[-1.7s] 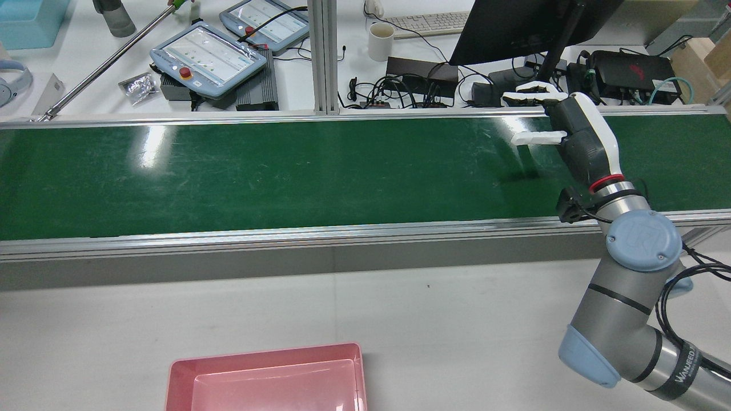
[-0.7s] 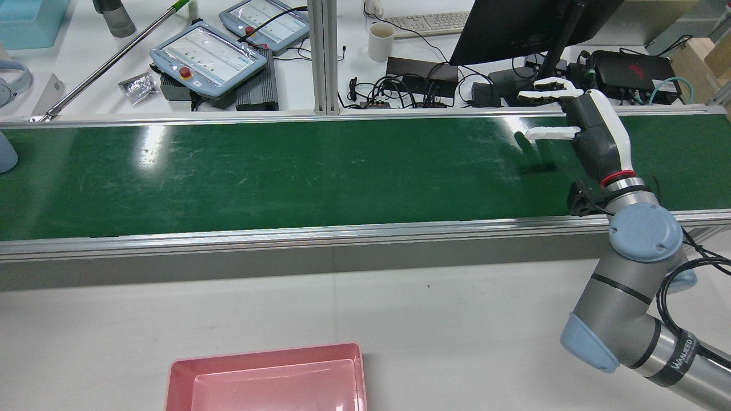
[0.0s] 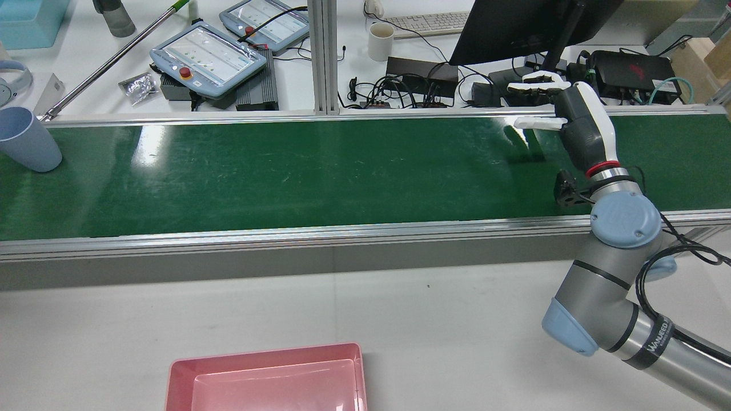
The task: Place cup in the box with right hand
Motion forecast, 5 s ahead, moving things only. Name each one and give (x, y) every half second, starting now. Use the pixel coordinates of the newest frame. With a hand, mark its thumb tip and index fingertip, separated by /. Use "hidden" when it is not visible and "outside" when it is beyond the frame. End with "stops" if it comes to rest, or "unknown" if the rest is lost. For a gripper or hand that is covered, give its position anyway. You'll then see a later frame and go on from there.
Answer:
blue plastic cup: (26, 139) (56, 138) (86, 137) (117, 137) (149, 136) (180, 135) (211, 134) (241, 132) (271, 132) (301, 131) (331, 130)
white and grey robot hand: (515, 123)/(508, 87) (518, 122)/(511, 82) (534, 120)/(526, 77) (575, 115)/(563, 75) (583, 110)/(569, 71) (580, 111)/(564, 73) (576, 112)/(559, 75) (562, 123)/(545, 82) (557, 127)/(541, 85) (549, 129)/(535, 85) (540, 130)/(527, 85)

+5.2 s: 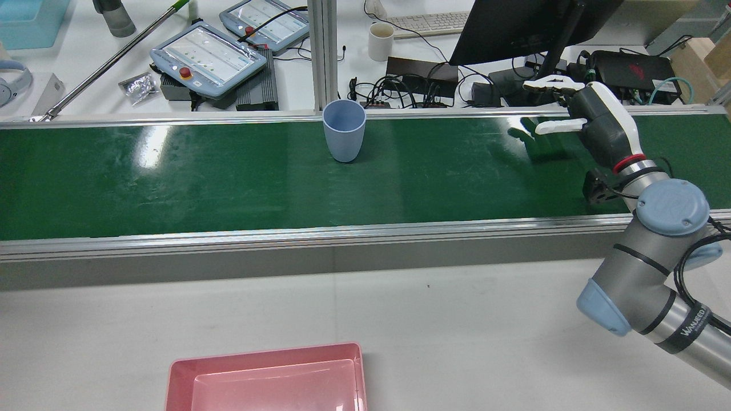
blue plastic cup: (344, 130) (372, 129) (401, 128) (431, 128) (460, 127) (485, 126) (507, 126) (529, 126) (546, 123) (558, 102) (534, 105)
white and grey robot hand: (536, 130)/(523, 85) (533, 135)/(521, 89) (531, 140)/(519, 93) (527, 147)/(514, 99) (525, 147)/(513, 102) (526, 147)/(513, 102) (530, 146)/(522, 100) (534, 144)/(531, 98) (534, 136)/(540, 94) (542, 115)/(552, 73) (516, 131)/(532, 70)

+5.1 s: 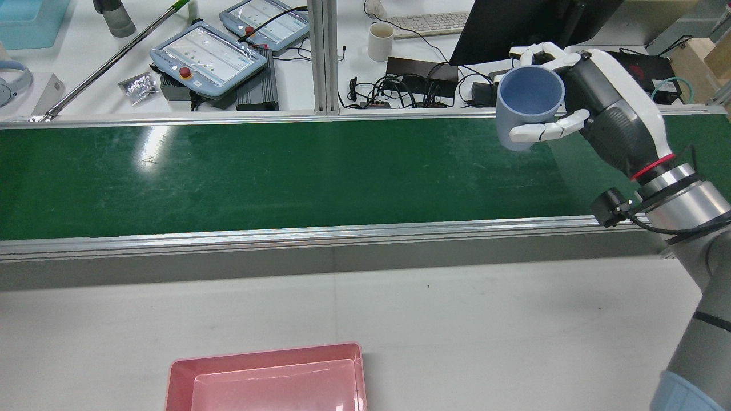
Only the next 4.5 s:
blue plastic cup: (528, 106) (454, 183) (381, 260) (309, 336) (306, 342) (297, 355) (278, 389) (257, 398) (261, 386) (263, 384)
white and grey robot hand: (511, 136)/(528, 71) (439, 219)/(447, 152) (368, 301)/(367, 232) (298, 382)/(288, 312) (292, 366)/(290, 312) (289, 350)/(290, 315) (292, 337)/(283, 324) (298, 328)/(284, 327) (363, 270)/(334, 268) (484, 193)/(444, 166)

